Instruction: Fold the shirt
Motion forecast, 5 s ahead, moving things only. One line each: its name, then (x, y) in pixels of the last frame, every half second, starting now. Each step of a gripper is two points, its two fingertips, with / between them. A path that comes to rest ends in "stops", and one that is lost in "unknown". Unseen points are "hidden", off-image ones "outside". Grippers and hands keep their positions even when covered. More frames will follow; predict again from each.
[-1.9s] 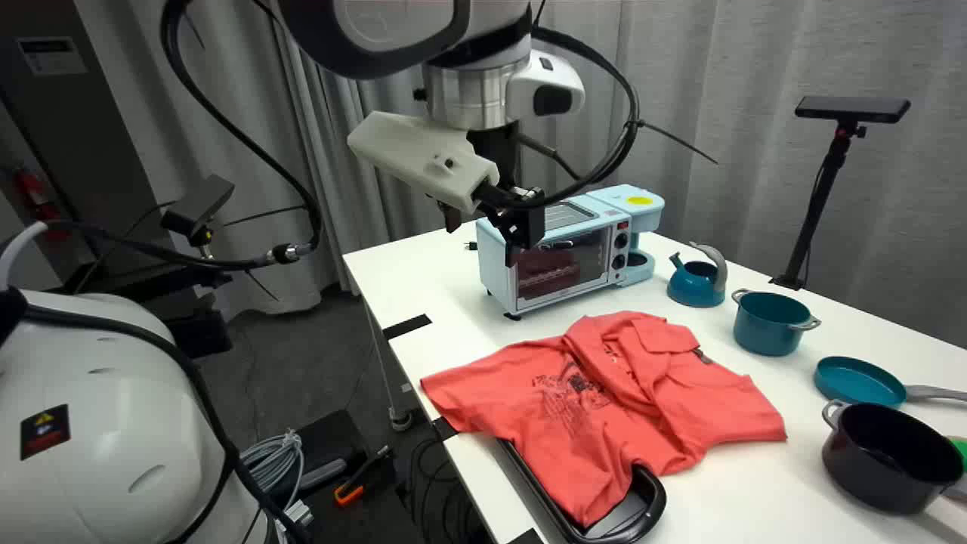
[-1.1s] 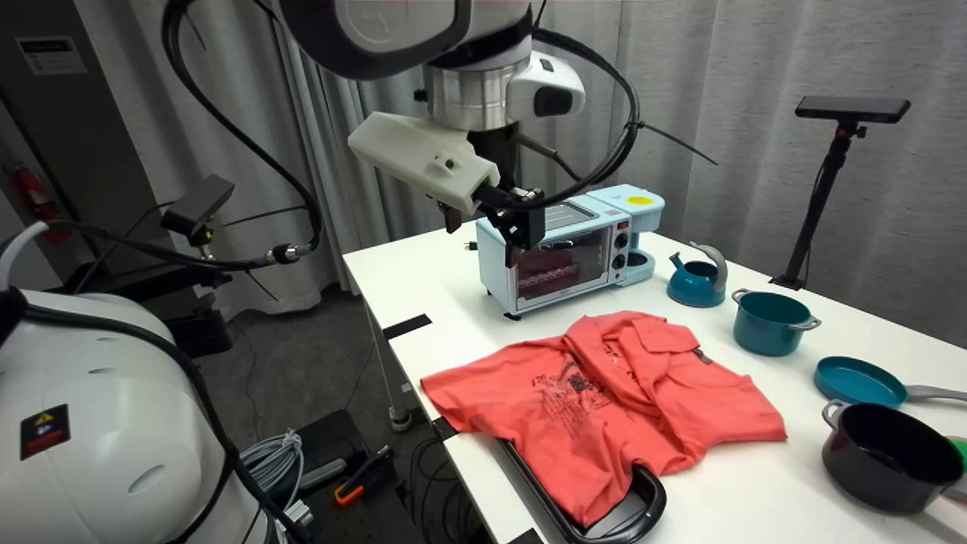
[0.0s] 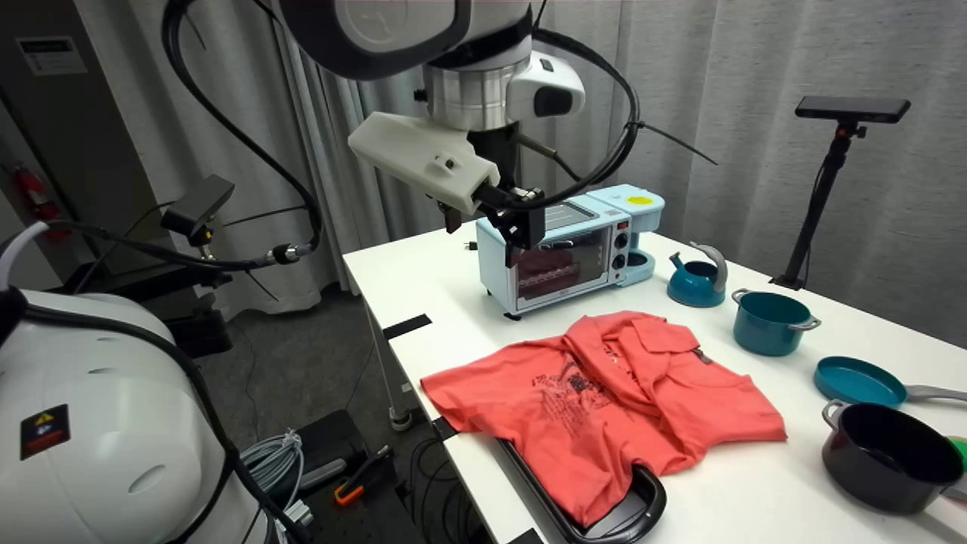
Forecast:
gripper: (513, 262)/(458, 231) (511, 277)/(458, 246) (494, 317)/(445, 289) (491, 327)/(442, 302) (489, 334)/(441, 310) (481, 361)/(434, 341) (469, 376)/(424, 361) (469, 384)/(425, 374) (472, 393)/(435, 382) (460, 383)/(448, 379) (469, 360)/(469, 360)

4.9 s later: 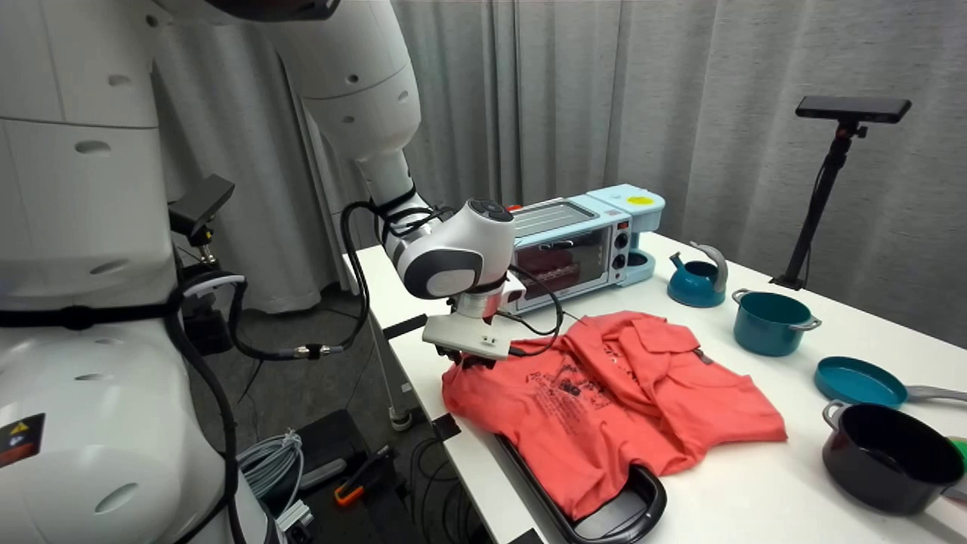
coral red shirt: (612, 400) (619, 398) (633, 388) (647, 384) (651, 387) stops
gripper: (463, 368)/(459, 367) (509, 333)/(509, 333) (572, 288)/(572, 288) (641, 269)/(640, 269) (677, 259)/(649, 265) (664, 270)/(614, 274) (640, 281)/(587, 276) (626, 325)/(571, 309) (611, 379)/(557, 353) (605, 409)/(554, 377) (594, 430)/(545, 396)

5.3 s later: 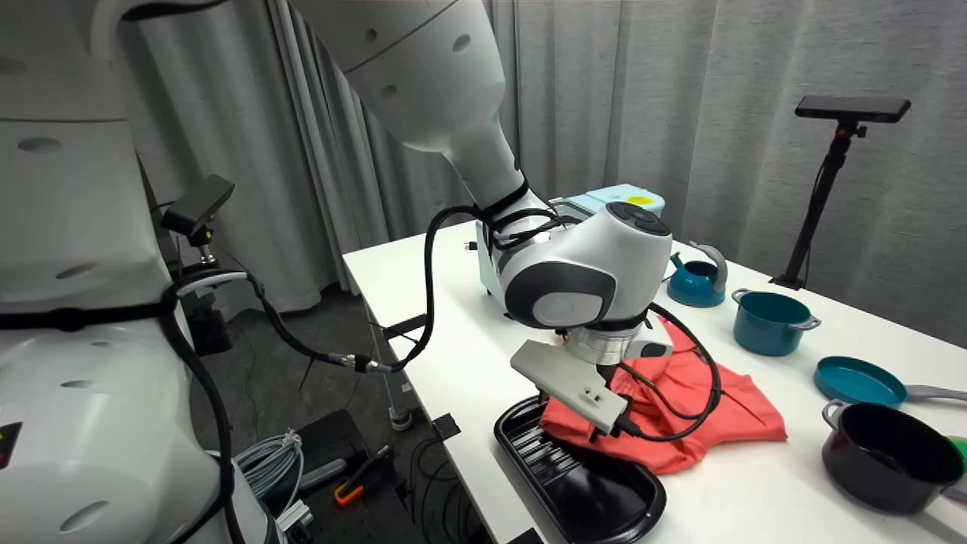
coral red shirt: (653, 393) (653, 393) (653, 392) (659, 388) (666, 384) (672, 382) stops
gripper: (591, 437)/(543, 403) (583, 432)/(540, 401) (575, 423)/(556, 409) (568, 402)/(565, 400) (601, 365)/(598, 363) (671, 353)/(667, 352) (738, 348)/(717, 348) (781, 323)/(722, 329) (731, 293)/(671, 291) (675, 244)/(622, 232) (664, 206)/(609, 195)

